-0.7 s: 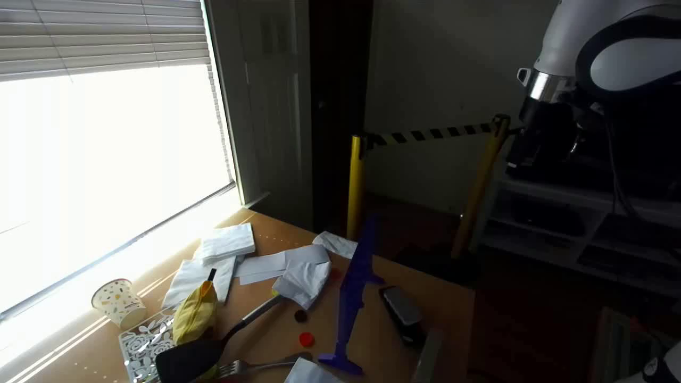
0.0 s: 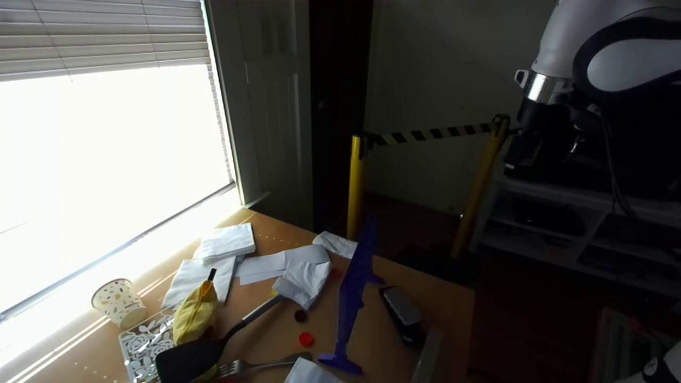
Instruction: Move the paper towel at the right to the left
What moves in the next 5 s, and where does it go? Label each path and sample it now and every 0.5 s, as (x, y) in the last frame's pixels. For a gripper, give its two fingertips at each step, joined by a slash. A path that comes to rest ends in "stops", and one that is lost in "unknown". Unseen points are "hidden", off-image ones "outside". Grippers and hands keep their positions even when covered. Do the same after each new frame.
gripper: (525, 157)/(508, 174) (477, 167)/(463, 179) (424, 179)/(417, 187) (409, 197)/(400, 203) (405, 197)/(395, 203) (386, 209)/(376, 216) (372, 226)/(361, 230) (364, 235)/(353, 237) (359, 240)/(348, 241) (355, 246)/(349, 246) (350, 243)/(346, 242)

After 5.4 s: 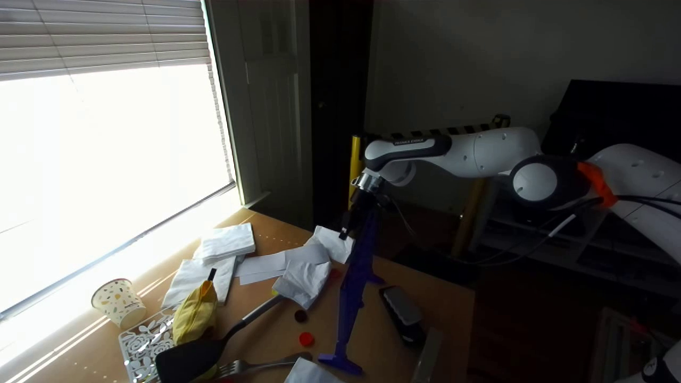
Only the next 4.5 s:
white paper towel: (331, 244) (328, 234) (316, 199) (298, 189) (276, 230) (254, 296) (245, 334) (263, 360) stops
gripper: (344, 240)/(344, 240) (341, 231)/(341, 231) (327, 195)/(327, 195) (312, 185)/(311, 185) (295, 214)/(295, 214) (278, 284)/(278, 285) (269, 312)/(270, 313) (267, 279)/(270, 297) (287, 194)/(288, 231) (332, 180)/(334, 222)

